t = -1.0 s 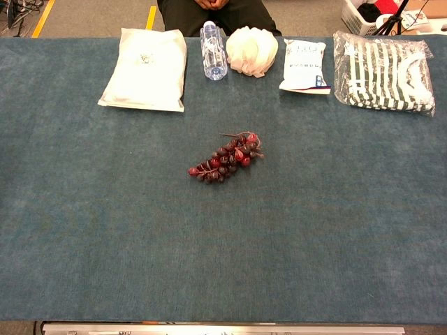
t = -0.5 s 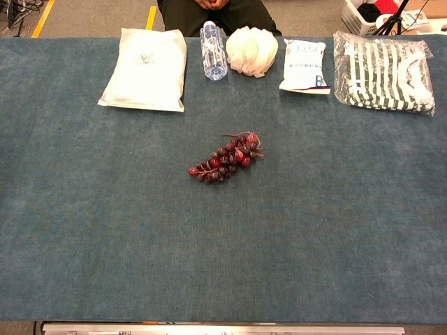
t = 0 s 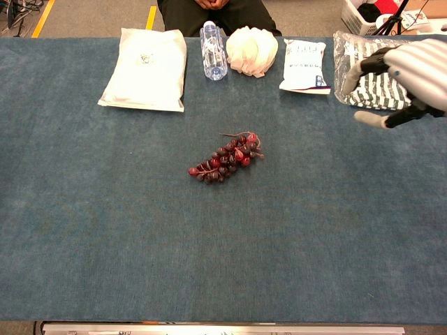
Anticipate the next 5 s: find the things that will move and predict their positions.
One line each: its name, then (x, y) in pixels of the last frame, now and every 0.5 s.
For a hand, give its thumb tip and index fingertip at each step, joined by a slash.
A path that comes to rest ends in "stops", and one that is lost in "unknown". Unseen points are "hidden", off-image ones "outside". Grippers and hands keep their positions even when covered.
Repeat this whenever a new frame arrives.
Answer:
robot hand: (355, 115)/(345, 93) (268, 139)/(257, 124) (238, 145)/(228, 135) (230, 151)/(225, 145) (229, 150)/(217, 143) (232, 148)/(216, 136) (229, 151)/(218, 143) (227, 150)/(221, 146) (232, 147)/(211, 125) (295, 122)/(266, 77) (417, 100)/(404, 35)

